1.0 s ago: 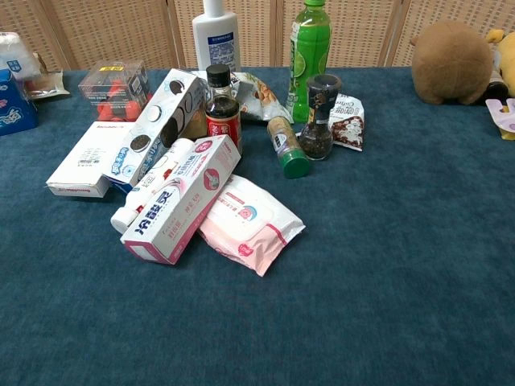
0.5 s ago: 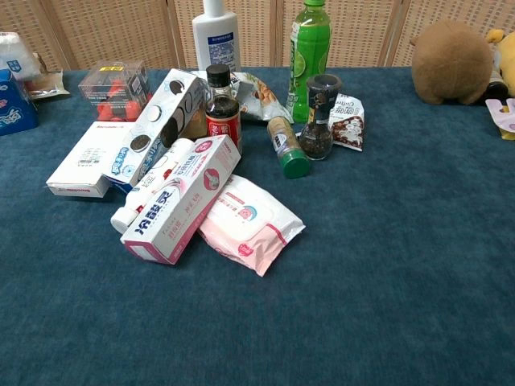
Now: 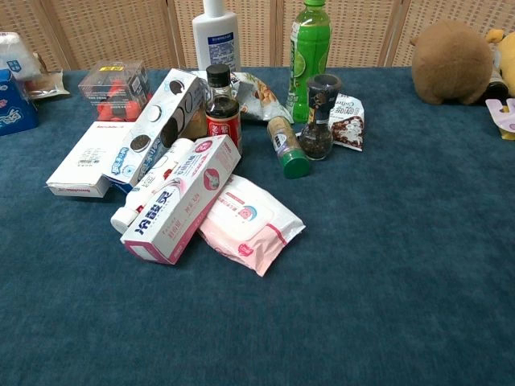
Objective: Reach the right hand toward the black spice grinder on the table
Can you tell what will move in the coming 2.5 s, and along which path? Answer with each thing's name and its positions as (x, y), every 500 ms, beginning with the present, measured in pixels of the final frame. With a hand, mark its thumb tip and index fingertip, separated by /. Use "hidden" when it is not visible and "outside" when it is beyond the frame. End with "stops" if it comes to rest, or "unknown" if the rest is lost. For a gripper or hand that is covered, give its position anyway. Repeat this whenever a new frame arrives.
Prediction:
five-fingered robot hand: outside (427, 166)/(418, 82) (375, 145)/(377, 79) (322, 133)/(331, 72) (289, 127)/(301, 69) (304, 125)/(312, 84)

